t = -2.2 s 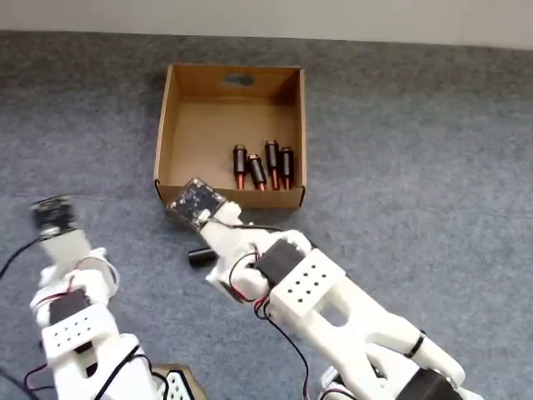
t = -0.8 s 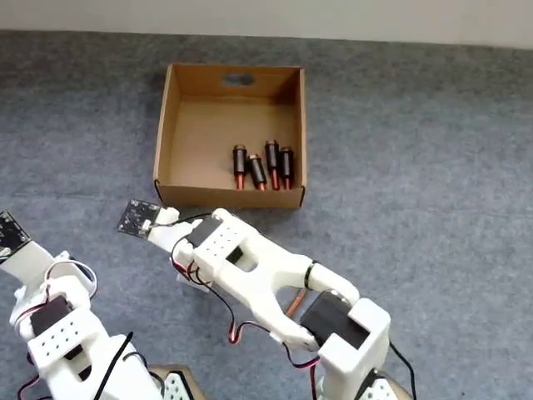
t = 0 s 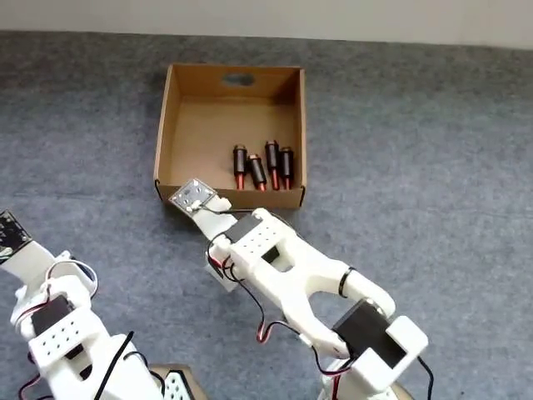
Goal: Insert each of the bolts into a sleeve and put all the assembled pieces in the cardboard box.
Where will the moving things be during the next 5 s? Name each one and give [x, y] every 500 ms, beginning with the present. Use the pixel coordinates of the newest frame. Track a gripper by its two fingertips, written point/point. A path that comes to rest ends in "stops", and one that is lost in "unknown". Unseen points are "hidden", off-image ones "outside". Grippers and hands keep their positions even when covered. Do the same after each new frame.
left gripper: [63, 278]/[71, 273] [63, 278]/[71, 273] [66, 277]/[73, 272] [74, 273]/[81, 268] [78, 271]/[86, 266] [78, 271]/[86, 266] [80, 271]/[89, 266] [117, 267]/[126, 266] [175, 262]/[186, 266] [240, 263]/[258, 277] [275, 271]/[297, 286]
right gripper: [227, 272]/[240, 259] [223, 266]/[235, 252] [251, 251]/[264, 241] [323, 254]/[338, 250] [361, 267]/[377, 266] [359, 278]/[374, 276] [361, 276]/[377, 275] [378, 268]/[394, 270] [403, 258]/[418, 264] [432, 254]/[446, 264] [431, 257]/[445, 268]

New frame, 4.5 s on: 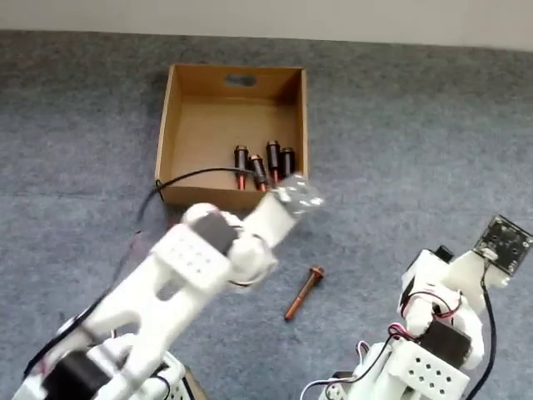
black sleeve: [441, 258] [439, 261] [438, 263] [436, 265] [436, 265] [436, 265] [425, 261] [371, 242] [321, 222] [287, 205] hidden
copper bolt: [304, 292] [304, 292] [305, 293] hidden [206, 264] [205, 265] [203, 267] hidden hidden [213, 151] [255, 156]
left gripper: [240, 263]/[258, 277] [275, 271]/[297, 286] [302, 279]/[318, 290] [282, 267]/[291, 275] [227, 251]/[235, 259] [214, 249]/[222, 256] [211, 247]/[219, 254] [204, 229]/[213, 236] [198, 194]/[211, 199] [204, 143]/[223, 148] [246, 146]/[265, 152]
right gripper: [432, 254]/[446, 264] [431, 257]/[445, 268] [430, 259]/[444, 270] [428, 261]/[443, 271] [428, 261]/[442, 272] [428, 261]/[442, 272] [417, 257]/[432, 267] [361, 240]/[379, 243] [310, 222]/[330, 219] [276, 207]/[297, 200] [279, 210]/[300, 203]

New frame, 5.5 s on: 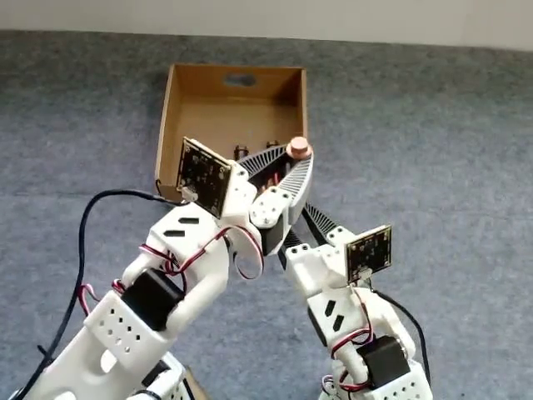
black sleeve: hidden hidden [289, 212] [289, 212] [288, 212] [288, 212] hidden hidden [283, 212] [283, 212] [299, 199]
copper bolt: [297, 161] [292, 160] [287, 159] [286, 159] [286, 160] [286, 161] [295, 167] [286, 185] [283, 206] [283, 206] [299, 193]
left gripper: [288, 148]/[307, 157] [283, 147]/[302, 155] [278, 146]/[297, 154] [277, 147]/[296, 154] [277, 147]/[296, 155] [277, 148]/[297, 156] [287, 155]/[305, 163] [277, 173]/[296, 181] [232, 177]/[266, 186] [159, 183]/[192, 187] [122, 280]/[135, 282]
right gripper: [281, 213]/[302, 205] [279, 212]/[300, 204] [276, 211]/[298, 203] [275, 211]/[297, 202] [275, 211]/[297, 202] [275, 211]/[297, 202] [281, 213]/[302, 204] [276, 211]/[297, 203] [272, 211]/[294, 204] [272, 211]/[294, 204] [286, 200]/[309, 194]

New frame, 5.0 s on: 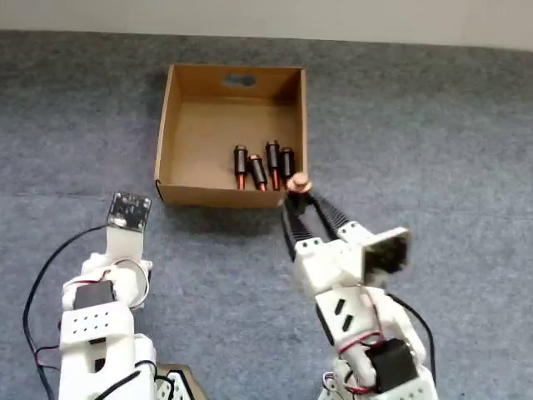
black sleeve: [299, 199] hidden hidden hidden hidden hidden [228, 161] stops
copper bolt: [299, 193] hidden hidden hidden hidden hidden [227, 166] stops
left gripper: [122, 280]/[135, 282] [116, 282]/[128, 283] [110, 284]/[121, 285] [102, 284]/[111, 283] [90, 279]/[98, 276] [90, 279]/[98, 276] [90, 279]/[99, 276] [92, 279]/[100, 276] [92, 279]/[101, 276] [101, 274]/[109, 272] [119, 270]/[127, 270]
right gripper: [286, 200]/[309, 194] [266, 174]/[286, 171] [246, 149]/[264, 147] [230, 141]/[245, 141] [218, 161]/[234, 162] [219, 153]/[244, 153] [241, 122]/[265, 120] [311, 139]/[334, 138] [350, 180]/[366, 180] [342, 237]/[351, 236] [337, 255]/[345, 253]

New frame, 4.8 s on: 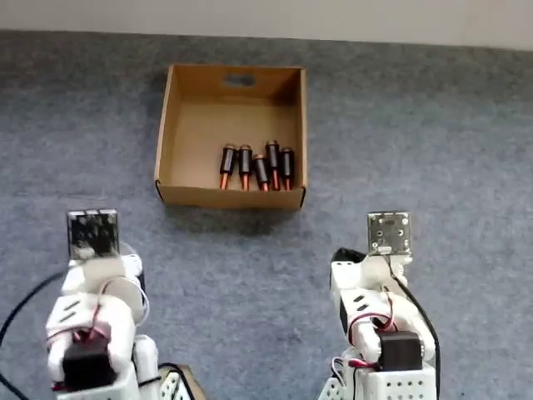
left gripper: [114, 267]/[122, 267] [125, 275]/[134, 275] [137, 283]/[145, 284] [148, 291]/[157, 292] stops
right gripper: [337, 251]/[346, 249] [336, 261]/[344, 259] [335, 271]/[343, 269] [334, 281]/[342, 279] stops

